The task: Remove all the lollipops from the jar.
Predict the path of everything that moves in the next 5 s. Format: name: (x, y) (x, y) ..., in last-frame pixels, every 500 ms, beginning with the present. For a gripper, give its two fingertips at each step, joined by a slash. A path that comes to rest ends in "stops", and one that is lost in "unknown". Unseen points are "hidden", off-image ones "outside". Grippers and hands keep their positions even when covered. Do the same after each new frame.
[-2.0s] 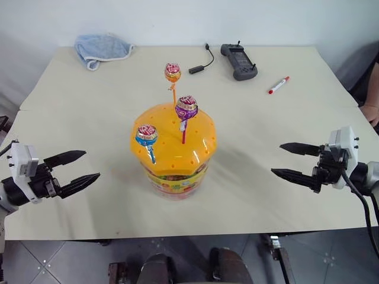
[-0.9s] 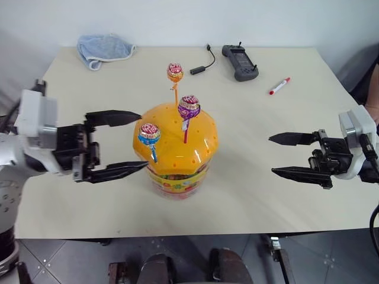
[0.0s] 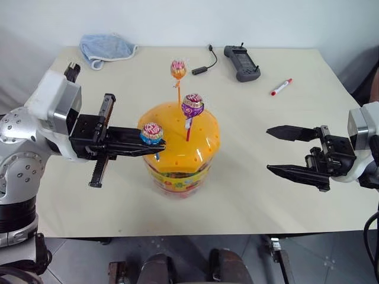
blue lollipop: (153, 138) (132, 60) (127, 84) (123, 108) (121, 123) (138, 109) (149, 104) hidden hidden (153, 105) (149, 105)
orange lollipop: (178, 77) (179, 78) (180, 78) (180, 78) (181, 78) (182, 78) (182, 78) (189, 78) (188, 71) (192, 46) (118, 59)
purple lollipop: (192, 112) (190, 113) (190, 113) (191, 113) (191, 113) (192, 113) (193, 112) (200, 112) (209, 104) (207, 104) (200, 105)
candy jar with yellow lid: (179, 149) (178, 149) (177, 149) (177, 149) (178, 149) (178, 149) (179, 149) (184, 148) (189, 145) (189, 144) (184, 145)
left gripper: (165, 143)/(165, 148) (150, 66)/(151, 73) (123, 90)/(132, 99) (97, 114)/(113, 125) (74, 117)/(98, 133) (107, 78)/(117, 111) (138, 80)/(140, 112) (181, 69)/(180, 98) (195, 79)/(194, 88) (202, 58)/(202, 63) (126, 68)/(127, 72)
right gripper: (266, 131)/(266, 166) (272, 124)/(272, 159) (268, 124)/(269, 158) (264, 124)/(265, 158) (261, 123)/(263, 156) (272, 114)/(273, 150) (282, 115)/(278, 153) (286, 120)/(278, 156) (291, 118)/(281, 154) (292, 111)/(281, 150) (283, 107)/(278, 145)

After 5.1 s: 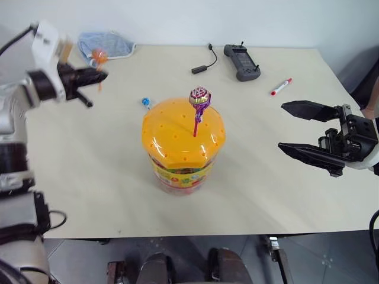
blue lollipop: (147, 105) (152, 105) (152, 104) (150, 104) (146, 105) (142, 106) stops
orange lollipop: (99, 63) (63, 144) (55, 160) (53, 161) (47, 163) (43, 165) stops
purple lollipop: (199, 105) (206, 104) (206, 105) (203, 105) (196, 105) (191, 107) (198, 84) (260, 55) (305, 123) (293, 153) (294, 152)
candy jar with yellow lid: (183, 145) (188, 144) (188, 144) (186, 145) (181, 145) (178, 145) stops
left gripper: (107, 72)/(108, 75) (68, 151)/(69, 153) (54, 153)/(65, 160) (69, 116)/(90, 138) (101, 98)/(112, 129) (105, 105)/(111, 139) (108, 106)/(113, 142) (109, 105)/(112, 142) (100, 110)/(103, 145) (85, 118)/(91, 153) (85, 118)/(96, 144)
right gripper: (281, 106)/(278, 144) (266, 116)/(272, 155) (262, 116)/(269, 153) (248, 112)/(253, 151) (213, 110)/(216, 145) (187, 114)/(188, 128) (183, 91)/(183, 97) (246, 61)/(245, 66) (298, 125)/(297, 128) (288, 150)/(287, 153) (297, 119)/(284, 136)

